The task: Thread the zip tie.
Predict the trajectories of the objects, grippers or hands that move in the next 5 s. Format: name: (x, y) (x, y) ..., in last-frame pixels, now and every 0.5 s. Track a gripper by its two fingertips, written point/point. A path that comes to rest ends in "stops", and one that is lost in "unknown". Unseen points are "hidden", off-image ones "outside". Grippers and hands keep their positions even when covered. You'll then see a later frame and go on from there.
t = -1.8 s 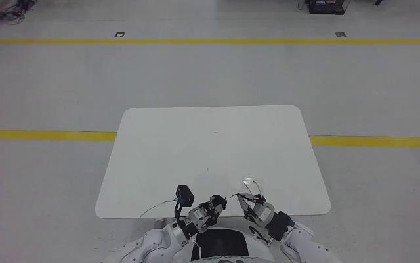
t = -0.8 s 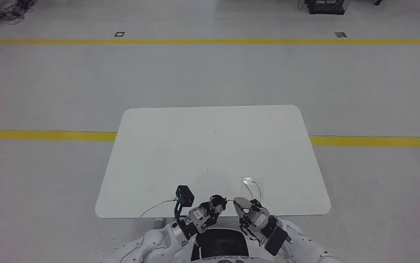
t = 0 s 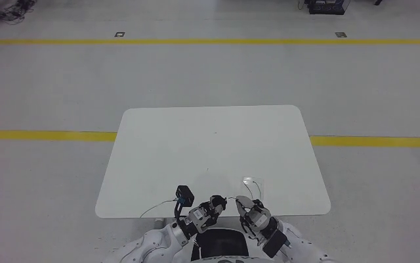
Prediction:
black zip tie: (238, 199) (238, 198) (240, 197) (238, 196) (235, 195) (233, 195) (233, 195) (232, 195) stops
robot's right gripper: (237, 200)/(237, 200) (237, 199)/(237, 199) (239, 198)/(239, 197) (236, 199)/(237, 199) (234, 196)/(234, 196) (231, 196)/(232, 196) stops

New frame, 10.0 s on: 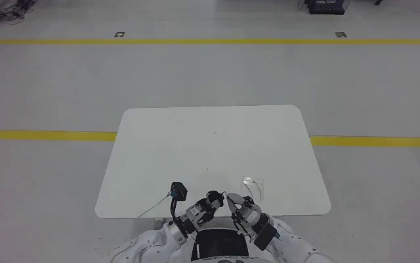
black zip tie: (228, 195) (227, 195) (226, 196) (226, 196) (228, 194) (235, 194) (242, 196) (243, 191) (242, 187) (240, 191) (236, 194)
small black part: (215, 198) (215, 198) (215, 198) (215, 198) (215, 198) (215, 198) (215, 198) (215, 198) (215, 198) (213, 191) (209, 186)
robot's left gripper: (222, 195)/(222, 196) (222, 195)/(222, 196) (222, 195)/(222, 196) (222, 195)/(222, 196) (222, 195)/(222, 196) (222, 195)/(222, 196) (222, 195)/(222, 196) (222, 195)/(222, 196) (222, 195)/(222, 196) (221, 189)/(221, 189) (216, 182)/(216, 182)
robot's right gripper: (227, 197)/(228, 197) (226, 199)/(226, 198) (228, 196)/(228, 196) (225, 198)/(226, 198) (228, 195)/(228, 194) (232, 195)/(232, 195) (244, 199)/(245, 198) (244, 195)/(244, 195) (243, 188)/(243, 188) (242, 192)/(242, 192) (234, 196)/(234, 195)

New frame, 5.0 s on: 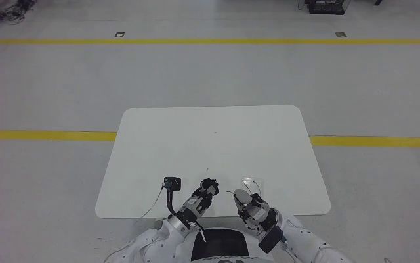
black zip tie: (236, 194) (234, 194) (234, 194) (231, 188) (225, 185) (221, 186) stops
robot's right gripper: (234, 196)/(234, 195) (233, 196)/(233, 195) (233, 196)/(233, 195) (230, 191)/(231, 190) (221, 186)/(222, 186) (219, 187)/(219, 187) (221, 189)/(222, 189) (222, 187)/(222, 187) stops

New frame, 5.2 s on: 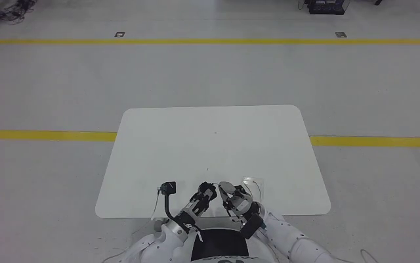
robot's left gripper: (213, 185)/(213, 185) (213, 185)/(213, 185) (213, 185)/(213, 185) (213, 185)/(213, 185) (213, 185)/(213, 185) (213, 185)/(213, 185) (213, 185)/(213, 185) (213, 185)/(213, 185) (213, 185)/(213, 185) (213, 185)/(213, 185) (221, 190)/(222, 190)
robot's right gripper: (219, 186)/(219, 186) (219, 186)/(219, 185) (219, 185)/(219, 185) (217, 185)/(217, 184) (218, 184)/(219, 184) (219, 182)/(219, 182) (218, 184)/(218, 183) (217, 183)/(217, 183) (212, 200)/(231, 174) (222, 209)/(250, 176) (227, 208)/(253, 180)

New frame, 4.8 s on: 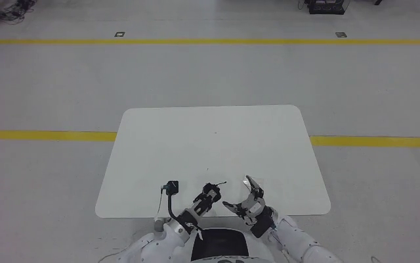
black zip tie: (218, 184) (221, 185) (220, 179) (215, 174) (211, 171) (210, 170) stops
small black part: (212, 191) (215, 196) (216, 193) (213, 188) (211, 185) (209, 184) stops
robot's left gripper: (217, 187)/(217, 187) (221, 191)/(221, 191) (221, 188)/(221, 188) (219, 182)/(219, 182) (215, 178)/(215, 177) stops
robot's right gripper: (222, 205)/(250, 175) (228, 210)/(253, 181) (224, 208)/(251, 176) (224, 204)/(253, 173) (219, 202)/(249, 170) (216, 197)/(244, 168) (215, 188)/(232, 169) (213, 185)/(226, 169) (212, 182)/(221, 170) (212, 180)/(219, 171) (215, 176)/(215, 175)

